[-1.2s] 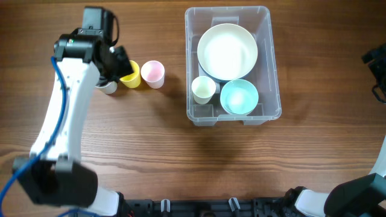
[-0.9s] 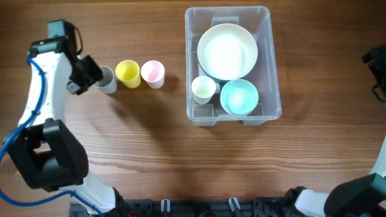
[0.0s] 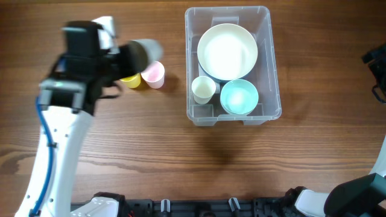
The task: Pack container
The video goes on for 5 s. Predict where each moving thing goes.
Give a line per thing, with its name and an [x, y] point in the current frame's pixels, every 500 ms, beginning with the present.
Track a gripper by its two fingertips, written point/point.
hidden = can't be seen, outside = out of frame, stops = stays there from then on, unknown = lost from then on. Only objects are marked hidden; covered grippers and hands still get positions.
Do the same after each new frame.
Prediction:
grey cup: [146, 54] [203, 76] [204, 87] stops
yellow cup: [128, 74] [128, 74] [128, 74] [128, 74] [122, 63] [204, 71] [205, 84] stops
pink cup: [153, 74] hidden hidden [153, 74] [153, 74] hidden hidden [152, 74] [170, 68] [199, 65] [204, 81]
robot's left gripper: [132, 56]/[132, 56] [200, 82]/[200, 82] [179, 78]/[193, 79] [111, 84]/[121, 77] [112, 73]/[112, 73] [191, 69]/[191, 69] [162, 66]/[183, 67] [132, 74]/[147, 69] [141, 78]/[141, 78] [191, 67]/[195, 68] [134, 55]/[168, 52]

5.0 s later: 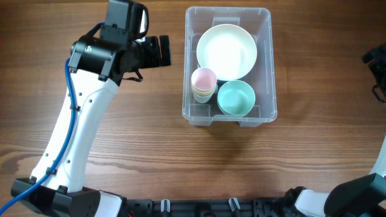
robot's left gripper: [134, 55]/[168, 52] [134, 47]/[168, 46] [68, 48]/[115, 48] [104, 111]/[138, 113] [113, 118]/[143, 121] stops
robot's right gripper: [372, 52]/outside [372, 52]/outside [372, 52]/outside [372, 52]/outside [372, 52]/outside [372, 52]/outside [295, 60]/[324, 74] [267, 119]/[300, 111] [258, 127]/[289, 116] stops

